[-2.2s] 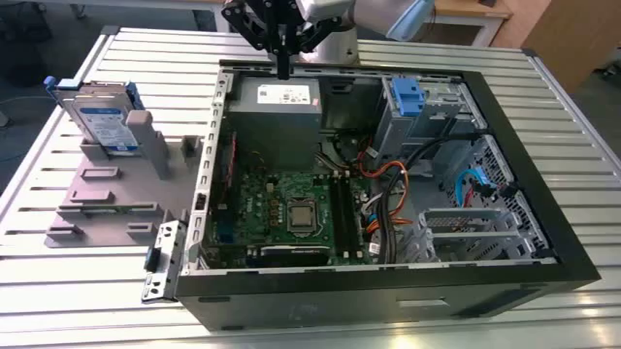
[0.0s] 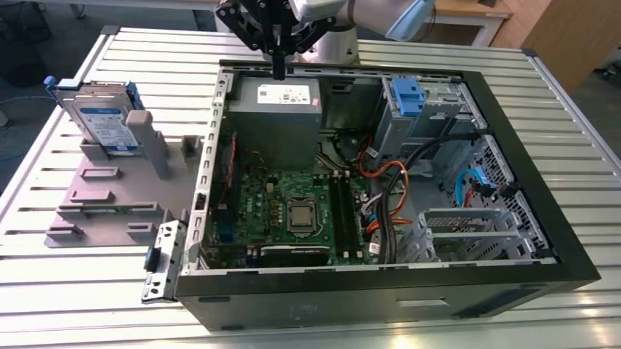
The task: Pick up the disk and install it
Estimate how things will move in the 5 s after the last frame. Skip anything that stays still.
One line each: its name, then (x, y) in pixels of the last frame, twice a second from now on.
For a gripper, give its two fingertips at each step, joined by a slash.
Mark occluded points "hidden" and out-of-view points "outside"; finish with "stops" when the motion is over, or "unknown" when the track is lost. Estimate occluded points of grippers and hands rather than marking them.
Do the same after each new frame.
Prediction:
gripper: (281, 85)/(281, 85) (280, 85)/(280, 85) (278, 85)/(278, 85) (277, 86)/(276, 86) (275, 86)/(275, 86) (272, 86)/(271, 86) (269, 86)/(268, 86) (264, 87)/(264, 87) (260, 87)/(260, 87) (257, 87)/(256, 87) (253, 87)/(253, 87)

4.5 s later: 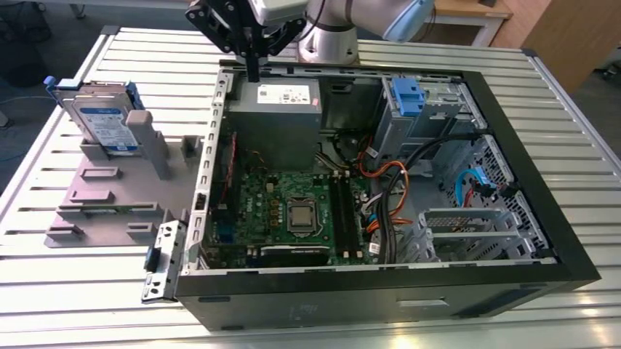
gripper: (257, 87)/(256, 87) (253, 87)/(253, 87) (249, 88)/(249, 88) (244, 88)/(244, 88) (240, 88)/(240, 88) (235, 89)/(235, 89) (231, 89)/(230, 89) (227, 89)/(226, 89) (223, 89)/(222, 89) (219, 90)/(219, 90) (216, 90)/(215, 90)

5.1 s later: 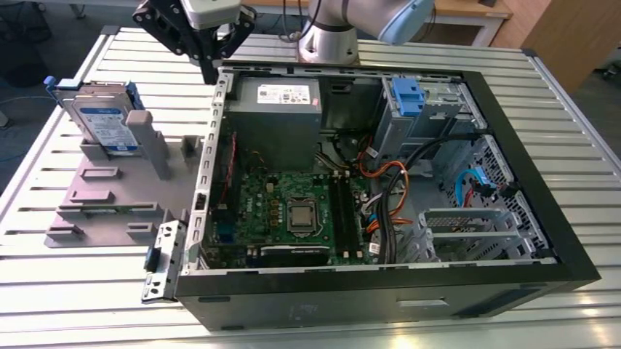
gripper: (215, 90)/(215, 90) (212, 90)/(211, 90) (208, 90)/(208, 90) (204, 90)/(204, 90) (199, 91)/(199, 91) (195, 91)/(194, 91) (190, 91)/(190, 91) (185, 91)/(185, 91) (181, 92)/(180, 92) (176, 92)/(176, 92) (171, 92)/(171, 92)

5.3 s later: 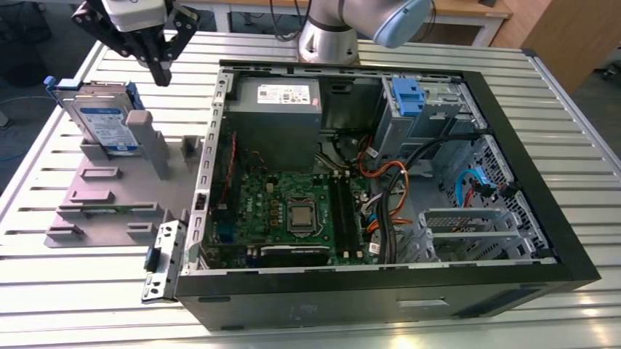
gripper: (168, 92)/(168, 92) (164, 92)/(163, 92) (160, 92)/(159, 92) (156, 93)/(155, 93) (151, 93)/(151, 93) (147, 93)/(147, 93) (143, 93)/(143, 93) (140, 94)/(139, 94) (136, 94)/(136, 94) (133, 94)/(132, 94) (129, 94)/(129, 94)

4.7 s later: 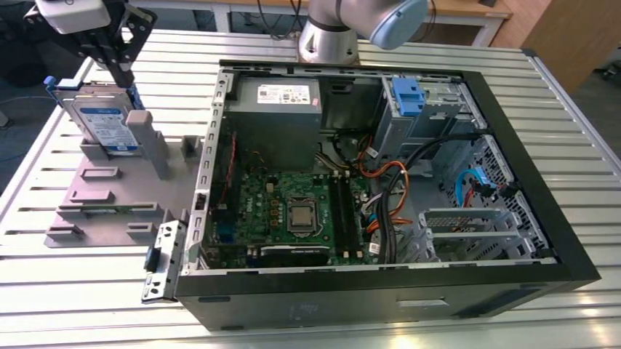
gripper: (131, 94)/(131, 94) (128, 94)/(128, 94) (125, 94)/(124, 94) (121, 95)/(121, 95) (118, 95)/(118, 95) (115, 95)/(114, 95) (111, 95)/(111, 95) (108, 95)/(107, 95) (105, 96)/(104, 96) (102, 96)/(101, 96) (99, 96)/(98, 96)

